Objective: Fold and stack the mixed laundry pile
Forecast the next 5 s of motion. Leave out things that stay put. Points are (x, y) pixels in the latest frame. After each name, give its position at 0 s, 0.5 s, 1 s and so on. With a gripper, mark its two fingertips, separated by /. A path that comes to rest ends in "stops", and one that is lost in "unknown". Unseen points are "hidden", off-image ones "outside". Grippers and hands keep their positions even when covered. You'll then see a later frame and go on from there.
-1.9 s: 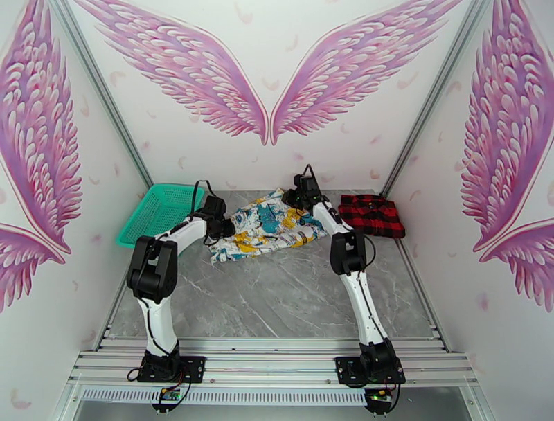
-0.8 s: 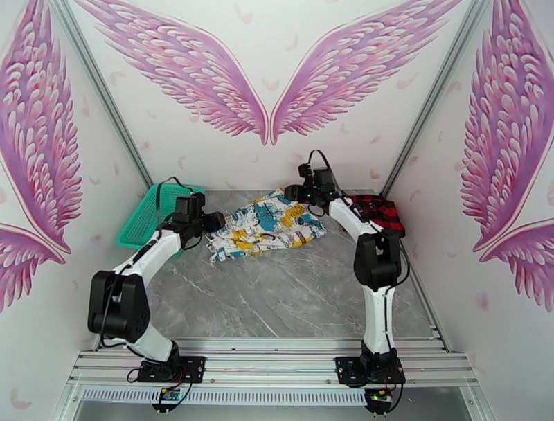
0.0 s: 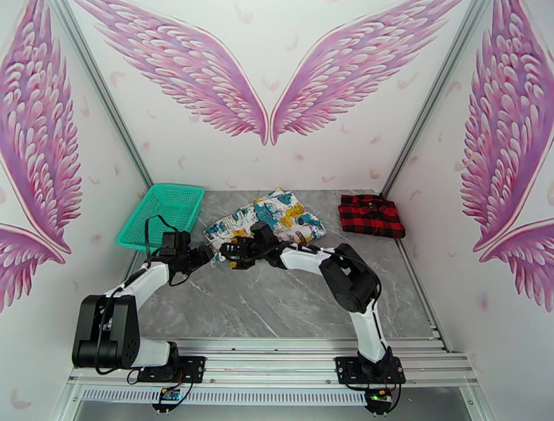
white, teal and yellow printed garment: (267, 227) (267, 227) (269, 226) (271, 227) (273, 227) (269, 235) (263, 245) (257, 254) (255, 261) (256, 263) (262, 261)
left gripper: (211, 247)/(203, 264) (209, 246)/(200, 264) (209, 241)/(197, 269) (221, 245)/(212, 270) (228, 238)/(222, 261) (225, 244)/(220, 261) (219, 254)/(215, 264) (212, 264)/(210, 268) (207, 268)/(204, 272) (213, 259)/(211, 262) (229, 251)/(227, 254)
right gripper: (229, 245)/(232, 265) (219, 247)/(222, 262) (222, 250)/(224, 257) (227, 251)/(229, 258) (229, 251)/(231, 258) (235, 249)/(237, 255) (243, 247)/(245, 252) (249, 246)/(252, 250) (251, 251)/(254, 255) (240, 257)/(243, 261) (244, 260)/(247, 265)

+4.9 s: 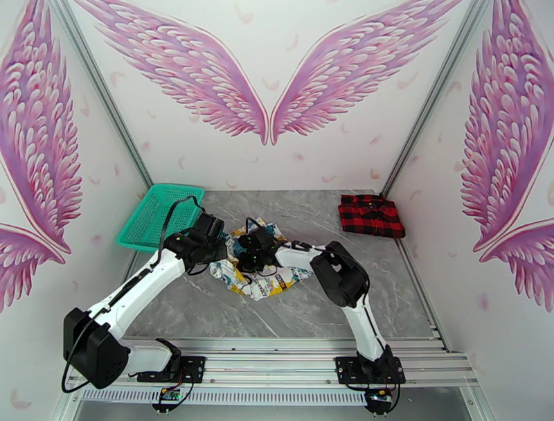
left gripper: (225, 252)/(222, 256) (247, 245)/(244, 249) (267, 243)/(265, 246) (284, 243)/(281, 247) (283, 247)/(280, 251) (265, 251)/(260, 257) (257, 257)/(253, 264) (257, 265)/(254, 271) (261, 257)/(257, 263) (307, 264)/(300, 285) (310, 267)/(299, 284)
right gripper: (237, 263)/(240, 268) (272, 249)/(274, 254) (289, 254)/(292, 259) (301, 260)/(304, 265) (301, 261)/(303, 267) (292, 253)/(296, 260) (287, 249)/(291, 257) (284, 248)/(287, 256) (298, 256)/(302, 268) (321, 252)/(340, 268) (325, 255)/(344, 274)

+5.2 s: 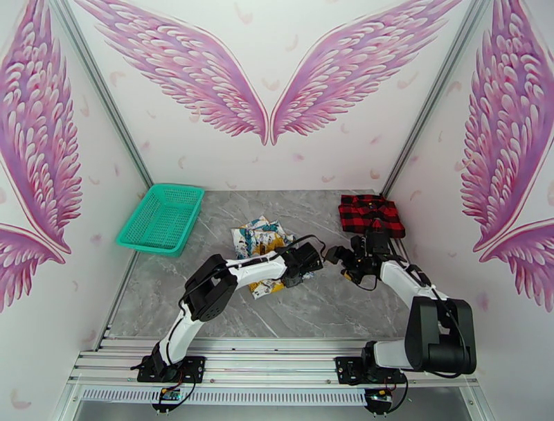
white, teal and yellow printed garment: (270, 257) (269, 257) (269, 257) (269, 257) (269, 258) (269, 259) (281, 247) (320, 219) (357, 212) (365, 208) (371, 213)
left gripper: (311, 269)/(299, 284) (304, 266)/(296, 279) (301, 266)/(294, 279) (299, 265)/(293, 278) (296, 266)/(290, 281) (295, 268)/(289, 282) (269, 262)/(274, 275) (248, 262)/(261, 271) (248, 264)/(261, 274) (254, 264)/(266, 274) (258, 261)/(271, 269)
right gripper: (326, 256)/(345, 276) (326, 255)/(337, 277) (314, 253)/(319, 277) (299, 247)/(299, 273) (293, 243)/(297, 259) (292, 247)/(294, 254) (295, 237)/(297, 242) (322, 208)/(325, 212) (352, 199)/(354, 203) (371, 197)/(374, 201) (378, 202)/(380, 207)

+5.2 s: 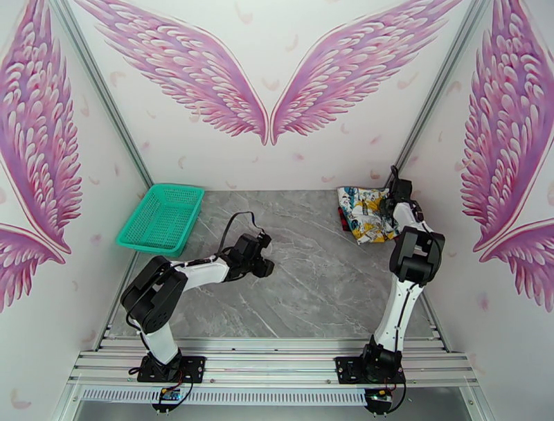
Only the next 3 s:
left gripper: (260, 260)/(273, 268) (260, 260)/(273, 268) (259, 259)/(274, 266) (250, 257)/(268, 264) (241, 256)/(262, 262) (164, 238)/(196, 237) (163, 247)/(194, 246)
right gripper: (380, 204)/(383, 209) (374, 203)/(385, 213) (364, 204)/(383, 214) (347, 227)/(373, 232) (329, 251)/(363, 250) (328, 244)/(362, 244) (328, 244)/(362, 244)

